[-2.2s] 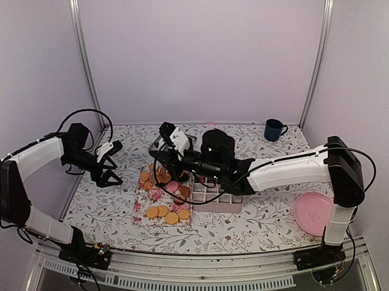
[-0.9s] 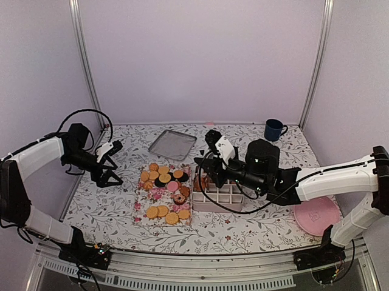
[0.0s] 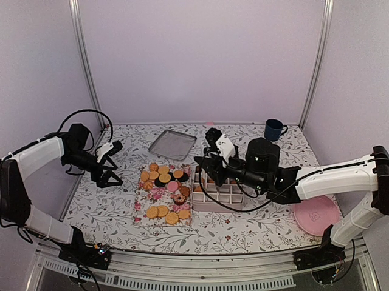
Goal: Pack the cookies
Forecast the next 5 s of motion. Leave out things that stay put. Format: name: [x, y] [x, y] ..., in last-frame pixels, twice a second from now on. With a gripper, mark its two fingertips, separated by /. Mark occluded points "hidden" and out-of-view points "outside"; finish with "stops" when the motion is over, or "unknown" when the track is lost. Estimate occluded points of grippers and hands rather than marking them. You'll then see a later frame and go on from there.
white-handled tongs: [205, 169] [180, 152] [147, 159] [160, 160] [173, 160] [175, 164] [177, 169] [175, 168] [172, 166] [171, 164] [174, 160]
round pink cookie: [173, 186] [173, 186] [173, 186] [173, 186] [173, 186] [173, 186] [173, 186] [173, 186] [174, 185] [175, 183] [178, 178]
robot's right gripper: [195, 157]/[202, 150] [161, 140]/[166, 133] [135, 147]/[140, 141] [147, 145]/[152, 138] [159, 145]/[164, 137] [158, 143]/[163, 136] [166, 161]/[171, 154] [163, 157]/[167, 151] [155, 152]/[160, 144] [158, 158]/[162, 151] [158, 157]/[162, 152]

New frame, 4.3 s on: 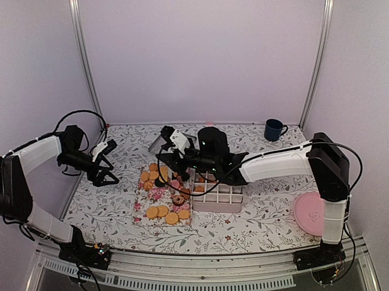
white-handled tongs: [170, 165] [173, 161] [177, 158] [212, 166] [218, 169] [219, 175] [219, 178] [222, 179] stops
round pink cookie: [174, 184] [177, 179] [179, 174] [209, 183] [213, 187] [212, 189] stops
robot's right gripper: [157, 157]/[162, 148] [159, 158]/[162, 152] [161, 148]/[165, 142] [197, 147]/[201, 141] [201, 152]/[206, 146] [201, 153]/[206, 146] [200, 150]/[205, 143] [199, 140]/[203, 135] [217, 125]/[228, 113] [239, 182]/[246, 172] [227, 180]/[232, 174]

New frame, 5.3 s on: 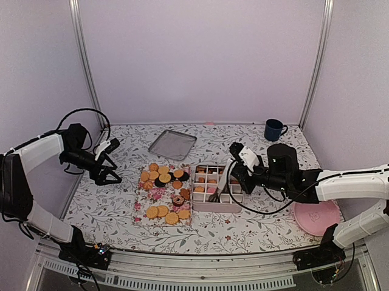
white-handled tongs: [223, 179] [224, 176] [209, 158] [158, 160] [148, 158] [142, 159] [141, 160] [141, 160] [140, 162] stops
robot's left gripper: [117, 168]/[121, 181] [118, 168]/[122, 181] [122, 168]/[125, 181] [129, 169]/[127, 181] [130, 178]/[129, 183] [133, 178]/[129, 189] [131, 182]/[129, 188] [130, 182]/[129, 183] [128, 173]/[126, 192] [127, 176]/[125, 192] [127, 177]/[124, 193]
robot's right gripper: [227, 169]/[229, 168] [229, 162]/[229, 162] [216, 138]/[217, 138] [160, 142]/[160, 142] [149, 140]/[149, 140] [146, 143]/[146, 143] [146, 145]/[146, 145] [146, 145]/[146, 145] [144, 146]/[145, 145] [144, 149]/[144, 148] [146, 146]/[146, 145]

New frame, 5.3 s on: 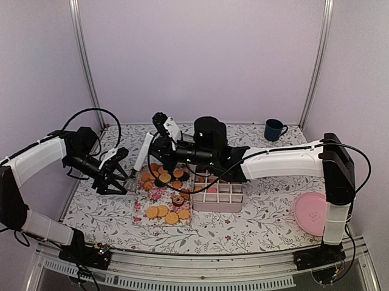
white-handled tongs: [139, 162] [137, 155] [136, 147] [138, 145] [143, 146] [145, 145] [147, 148] [149, 153] [152, 160] [159, 158] [167, 152]
robot's left gripper: [129, 180]/[126, 193] [131, 189]/[131, 189] [129, 189]/[129, 189] [129, 188]/[129, 188] [133, 189]/[133, 189] [136, 187]/[136, 187] [136, 187]/[136, 187] [136, 188]/[136, 188] [137, 179]/[136, 187] [122, 164]/[127, 179] [114, 160]/[120, 173]
robot's right gripper: [144, 147]/[144, 147] [143, 136]/[143, 136] [147, 129]/[147, 129] [148, 125]/[151, 122] [164, 165]/[172, 145] [157, 142]/[161, 123] [150, 144]/[154, 133] [148, 145]/[150, 137] [149, 152]/[151, 147] [160, 147]/[164, 142] [164, 146]/[170, 140]

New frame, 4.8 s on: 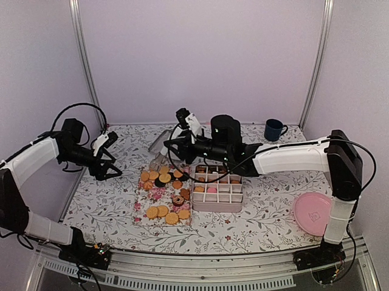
white-handled tongs: [167, 150] [168, 156] [169, 159] [170, 160] [169, 157] [171, 144] [171, 149] [173, 155] [175, 154] [178, 154] [180, 155]
robot's right gripper: [165, 144]/[171, 138] [165, 152]/[171, 146] [165, 156]/[171, 150] [166, 154]/[171, 150] [167, 150]/[172, 145] [170, 140]/[174, 136] [169, 145]/[173, 142] [168, 152]/[173, 147] [177, 148]/[184, 142] [177, 145]/[184, 140] [175, 145]/[181, 140]

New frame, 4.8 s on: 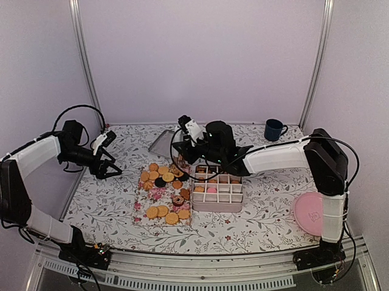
white-handled tongs: [179, 155] [181, 155] [181, 155] [183, 144] [209, 141] [217, 142] [217, 142] [217, 142] [213, 143] [180, 150] [150, 157]
round orange cookie: [178, 173] [178, 173] [177, 171] [176, 161] [201, 161] [212, 168] [216, 176] [221, 184] [224, 190] stops
robot's left gripper: [115, 161]/[121, 172] [115, 161]/[121, 172] [115, 161]/[121, 172] [115, 162]/[121, 173] [115, 161]/[121, 171] [116, 167]/[121, 176] [116, 168]/[122, 177] [116, 167]/[122, 175] [114, 166]/[120, 174] [105, 165]/[113, 172] [105, 164]/[112, 171]
robot's right gripper: [174, 144]/[181, 139] [176, 147]/[182, 141] [178, 147]/[181, 144] [181, 140]/[184, 138] [207, 130]/[211, 127] [226, 154]/[230, 151] [227, 155]/[231, 152] [224, 158]/[231, 152] [206, 132]/[212, 127] [152, 138]/[157, 133] [146, 152]/[151, 147]

